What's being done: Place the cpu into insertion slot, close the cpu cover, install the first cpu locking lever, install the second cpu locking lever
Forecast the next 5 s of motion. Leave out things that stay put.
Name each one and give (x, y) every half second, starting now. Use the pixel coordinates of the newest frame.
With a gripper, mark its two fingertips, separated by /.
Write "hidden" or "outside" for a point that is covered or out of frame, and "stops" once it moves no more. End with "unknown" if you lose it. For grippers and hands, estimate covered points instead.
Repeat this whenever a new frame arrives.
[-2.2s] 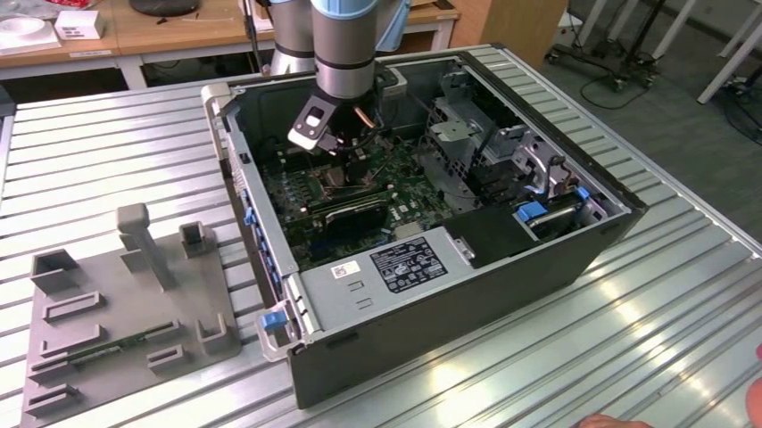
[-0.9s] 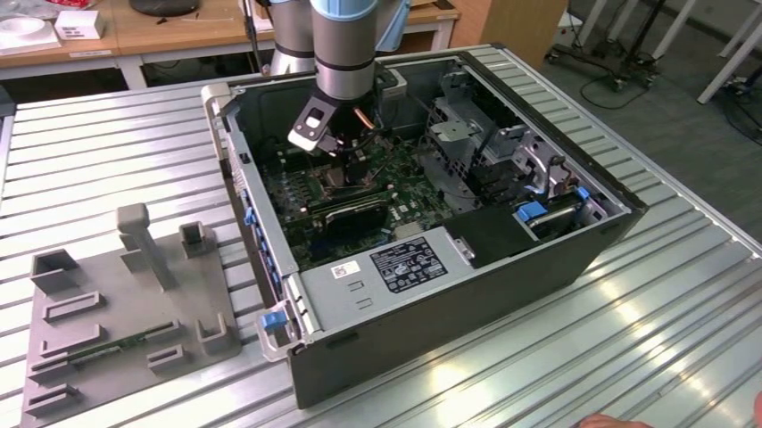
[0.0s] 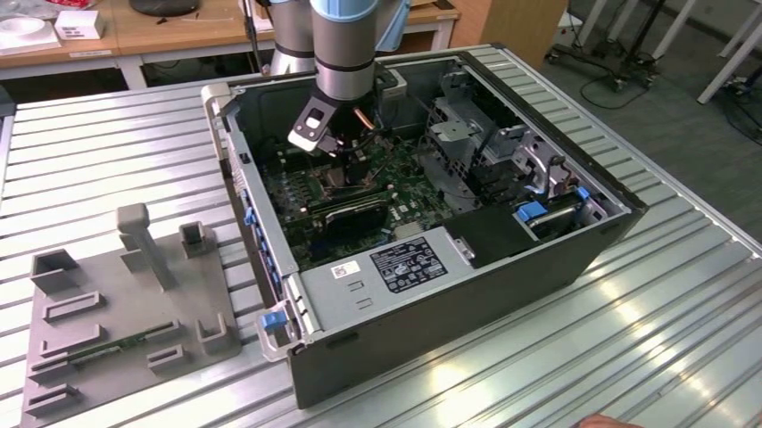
gripper: (352, 189)/(341, 171) (353, 190)/(341, 170) (353, 190)/(341, 169) (353, 188)/(341, 168) (353, 185)/(341, 164) (353, 184)/(341, 163) (353, 184)/(341, 163) (352, 182)/(342, 165) (349, 178)/(345, 170) stops

